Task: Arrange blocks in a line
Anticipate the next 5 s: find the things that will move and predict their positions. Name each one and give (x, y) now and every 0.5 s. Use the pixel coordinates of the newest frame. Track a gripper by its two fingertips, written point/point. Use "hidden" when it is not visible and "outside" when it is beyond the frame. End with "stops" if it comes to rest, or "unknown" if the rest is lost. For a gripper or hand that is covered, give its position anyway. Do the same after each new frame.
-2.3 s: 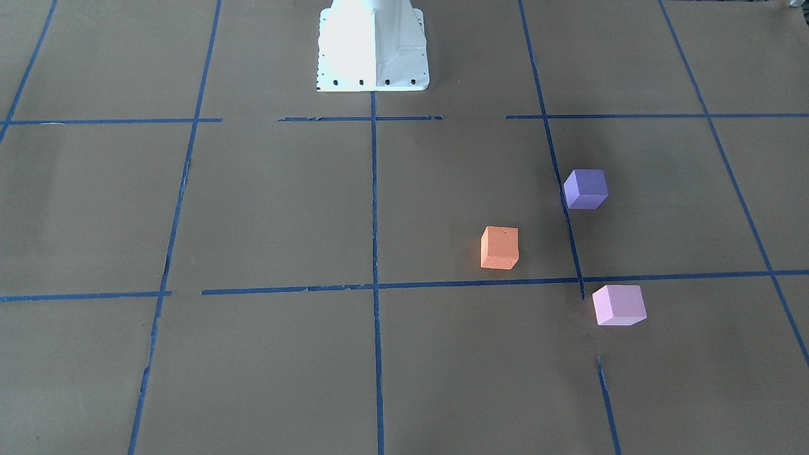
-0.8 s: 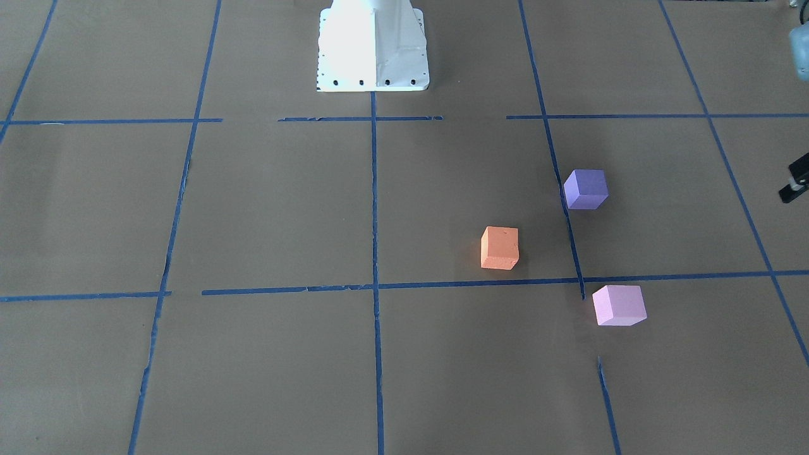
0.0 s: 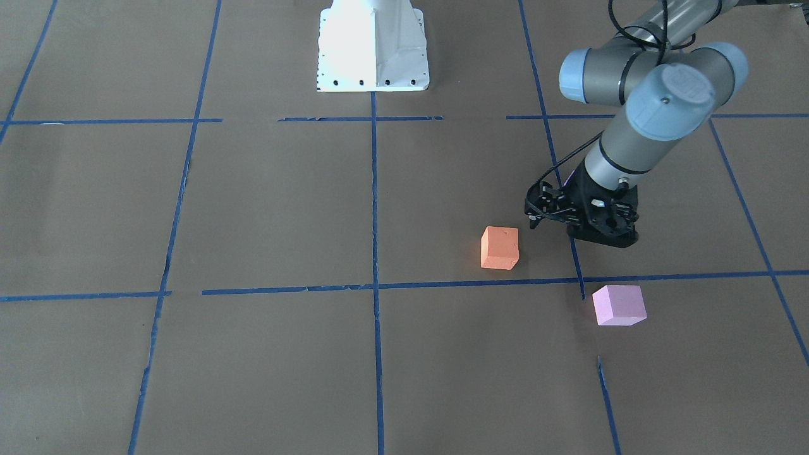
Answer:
orange block: (499, 248) (499, 248) (499, 248) (499, 248) (499, 248) (526, 243) (553, 239) (591, 231) (626, 226) (614, 236) (603, 246)
robot's left gripper: (580, 237)/(531, 226) (532, 235)/(485, 225) (521, 240)/(476, 231) (517, 245)/(474, 237) (516, 250)/(475, 243) (508, 252)/(479, 248) (531, 244)/(503, 240) (612, 230)/(584, 229) (635, 227)/(609, 225) (626, 243)/(601, 241) (609, 249)/(585, 247)

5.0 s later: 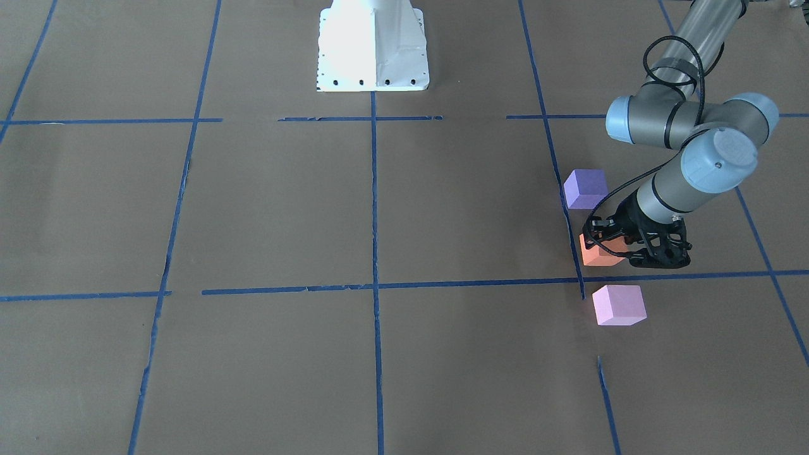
robot's left gripper: (609, 249)/(585, 247) (608, 247)/(585, 246) (611, 246)/(587, 245) (611, 246)/(588, 246) (612, 247)/(586, 247) (622, 245)/(581, 243) (663, 230)/(617, 228) (726, 226)/(676, 221) outside outside outside

